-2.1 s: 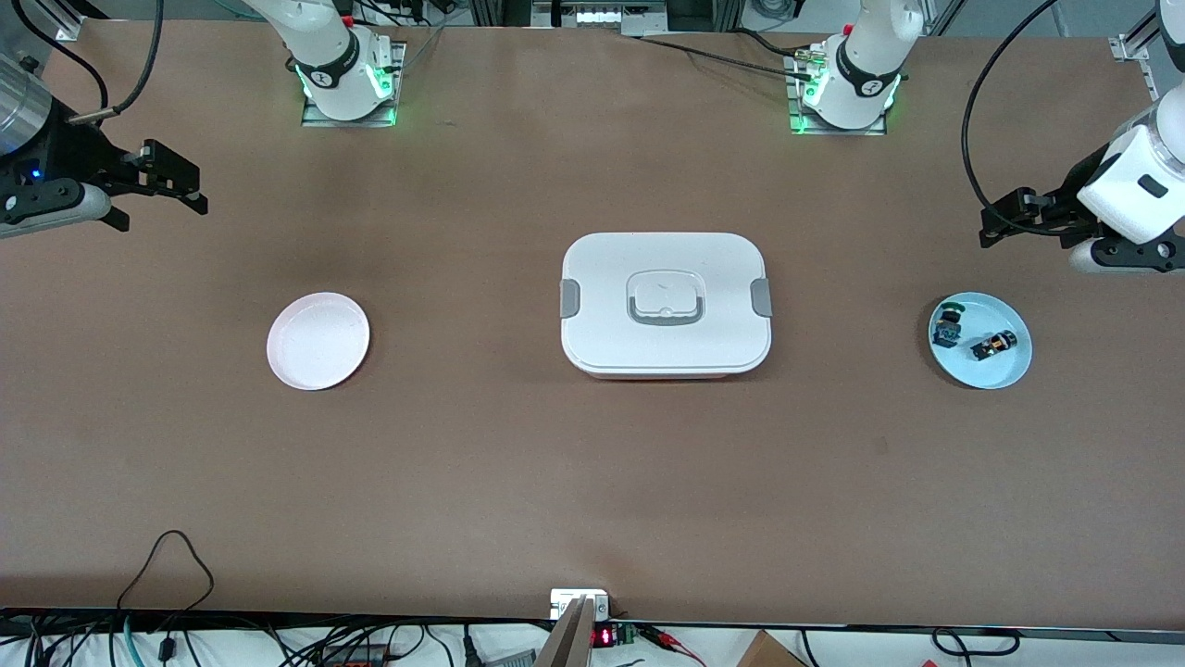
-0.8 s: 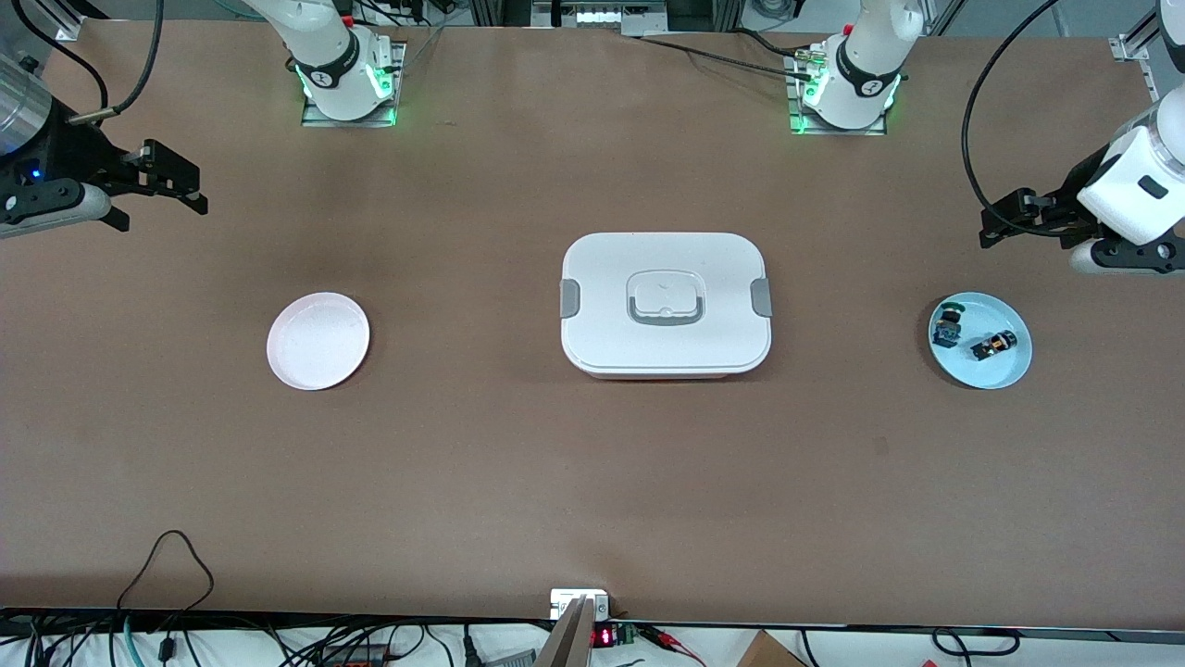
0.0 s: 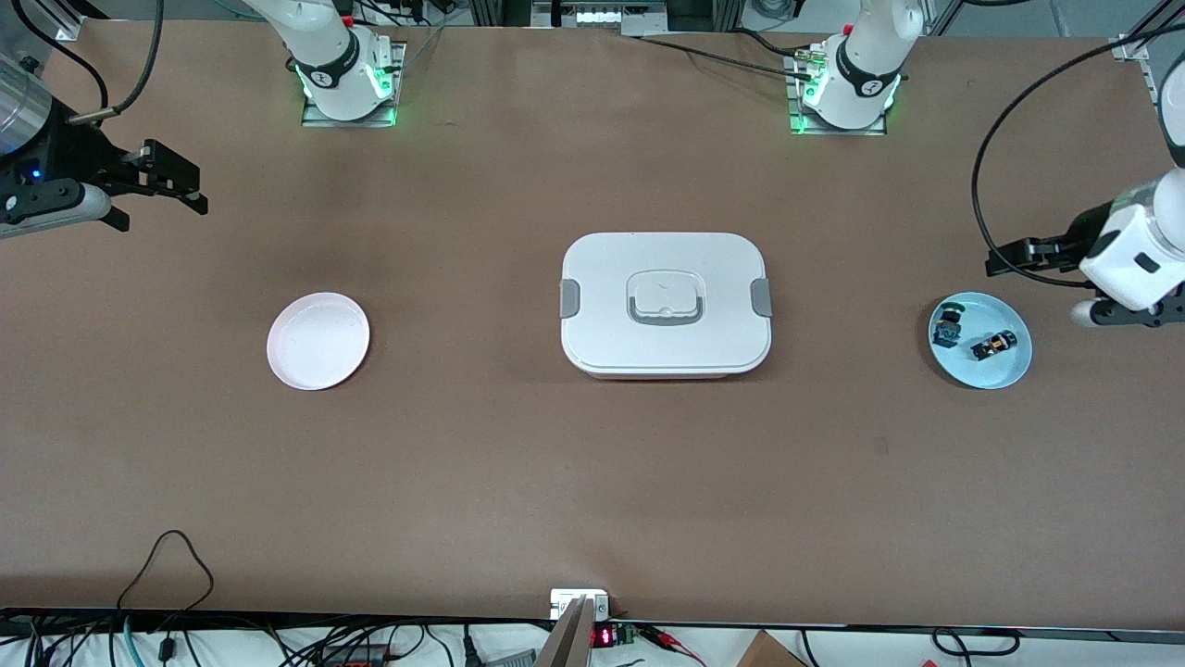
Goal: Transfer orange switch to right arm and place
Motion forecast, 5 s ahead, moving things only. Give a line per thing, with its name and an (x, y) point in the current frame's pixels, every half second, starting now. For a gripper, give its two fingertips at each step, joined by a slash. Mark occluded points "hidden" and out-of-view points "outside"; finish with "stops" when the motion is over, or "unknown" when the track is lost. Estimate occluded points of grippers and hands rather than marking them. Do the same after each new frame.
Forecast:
orange and black switch: (994, 345) (994, 345) (994, 345) (994, 345) (994, 345) (994, 345) (994, 345) (994, 345) (1003, 345) (1020, 333) (1012, 305)
robot's left gripper: (991, 270)/(1057, 266) (1043, 289)/(1104, 277) (1054, 326)/(1108, 310) (1024, 354)/(1070, 335) (1021, 366)/(1065, 348) (999, 359)/(1041, 342) (984, 356)/(1025, 339) (971, 354)/(1008, 339) (981, 360)/(1012, 348) (1009, 341)/(1045, 332) (990, 297)/(1027, 292)

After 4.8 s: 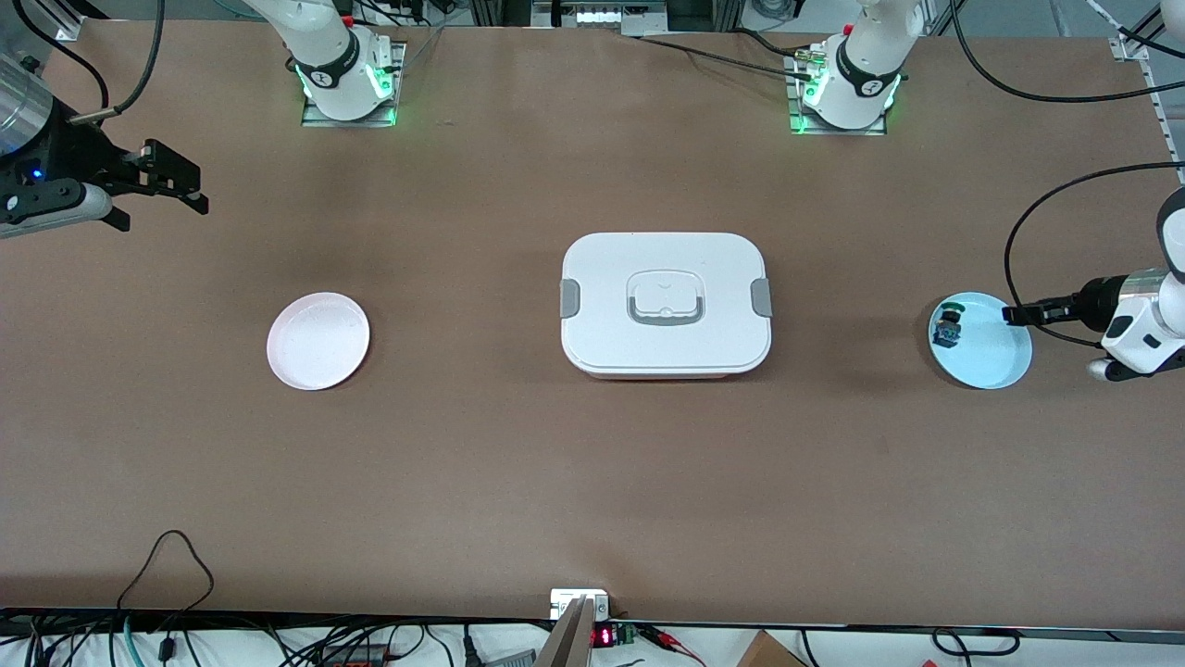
orange and black switch: (1024, 315) (999, 295) (973, 274) (894, 281) (794, 298) (693, 309) (629, 296) stops
robot's left gripper: (1005, 313)/(1041, 306) (955, 285)/(989, 282) (948, 252)/(970, 266) (877, 262)/(886, 297) (784, 288)/(778, 332) (682, 290)/(678, 334) (620, 275)/(618, 319) stops
robot's right gripper: (131, 224)/(203, 209) (130, 224)/(202, 209) (122, 224)/(195, 209) (113, 215)/(187, 200) (130, 213)/(202, 193) (242, 205)/(290, 170) (353, 219)/(371, 183) (466, 255)/(469, 219) (558, 257)/(563, 222) (594, 263)/(597, 230) (615, 255)/(618, 223)

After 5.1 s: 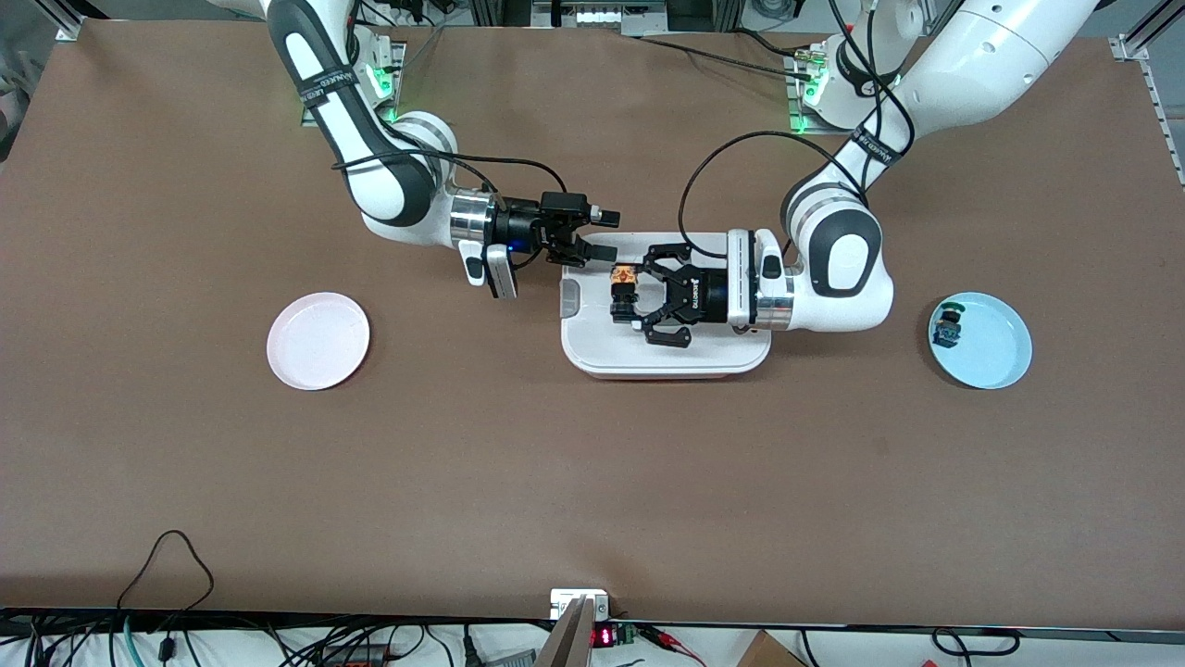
robot's right gripper: (619, 254)/(622, 222) (627, 261)/(628, 231) (636, 268)/(639, 243) (640, 270)/(643, 248) (638, 273)/(640, 254) (631, 281)/(632, 263) (623, 290)/(624, 274) (623, 291)/(624, 278) (618, 296)/(618, 284) stops

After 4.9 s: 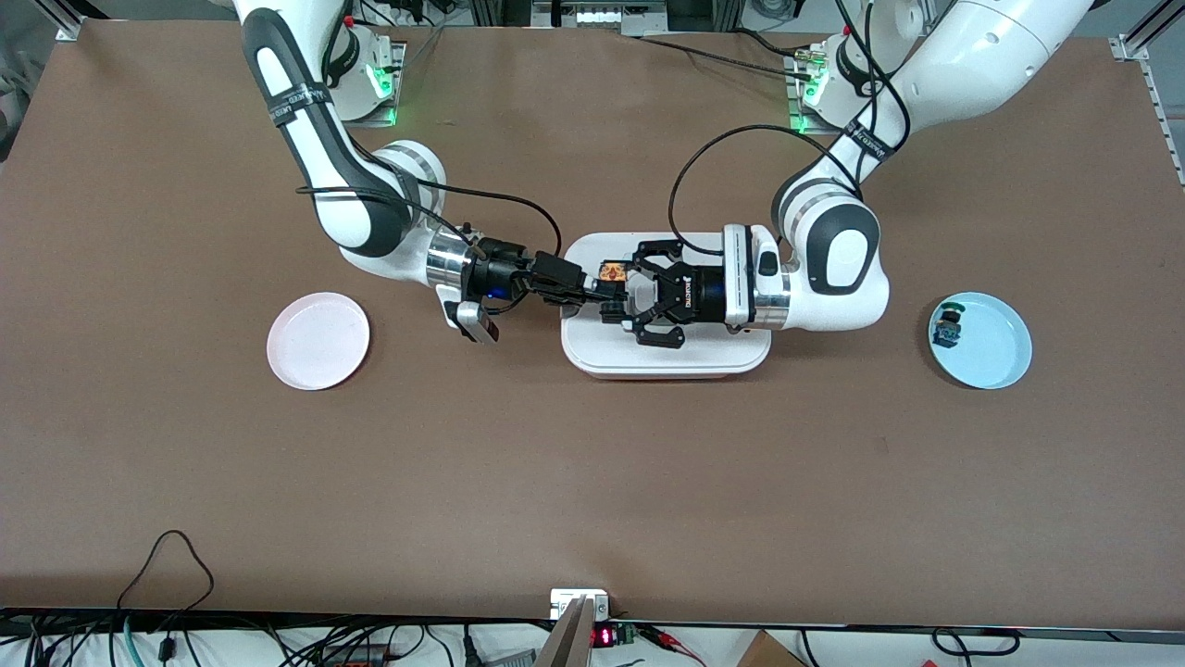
orange and black switch: (613, 293) (610, 294) (589, 304) (536, 315) (457, 319) (379, 319) (353, 325) (341, 328) (325, 328) (317, 331) (323, 337)
robot's left gripper: (602, 269)/(601, 316) (604, 267)/(603, 319) (613, 261)/(612, 326) (653, 256)/(649, 323) (694, 230)/(695, 294) (804, 222)/(836, 278) (928, 247)/(998, 272) (952, 251)/(1029, 261) (953, 257)/(1031, 266) (970, 260)/(1048, 266) (964, 259)/(1042, 266)
robot's right gripper: (618, 300)/(618, 293) (618, 301)/(618, 293) (606, 310)/(606, 302) (548, 330)/(547, 322) (463, 331)/(465, 324) (372, 328)/(385, 321) (338, 338)/(357, 332) (332, 343)/(350, 339) (310, 342)/(327, 339) (301, 346)/(319, 343) (310, 350)/(330, 348)

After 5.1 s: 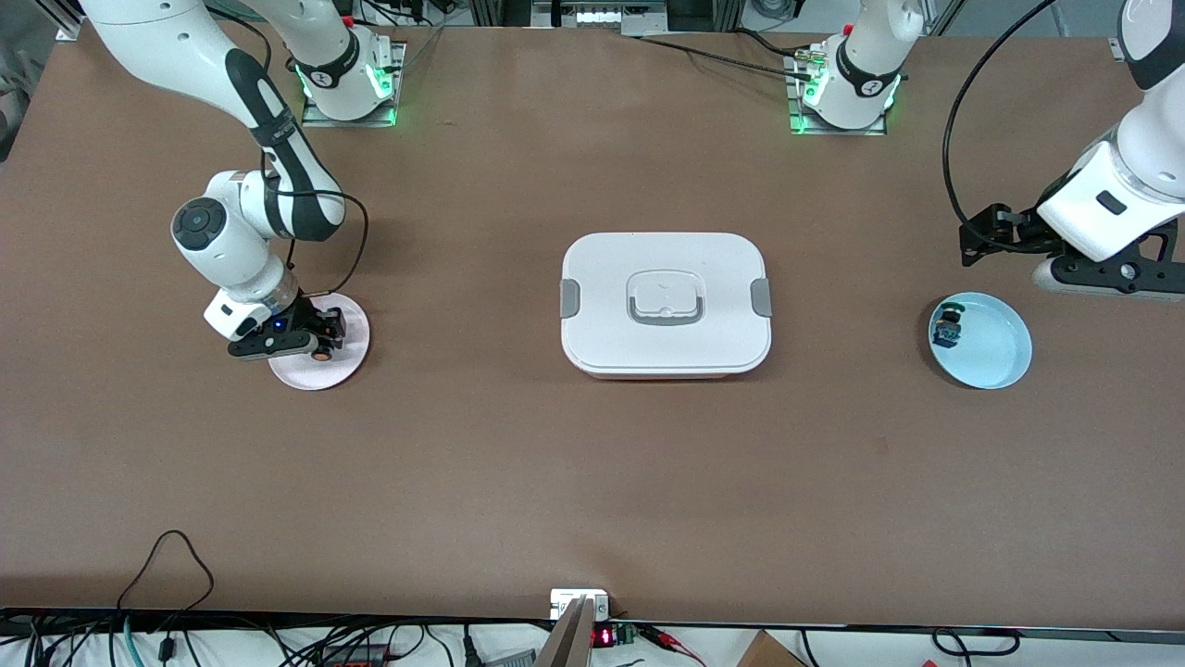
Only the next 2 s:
robot's right gripper: (306, 350)/(335, 346) (279, 352)/(330, 344) (246, 306)/(302, 295) (180, 220)/(245, 201) (134, 213)/(206, 196)

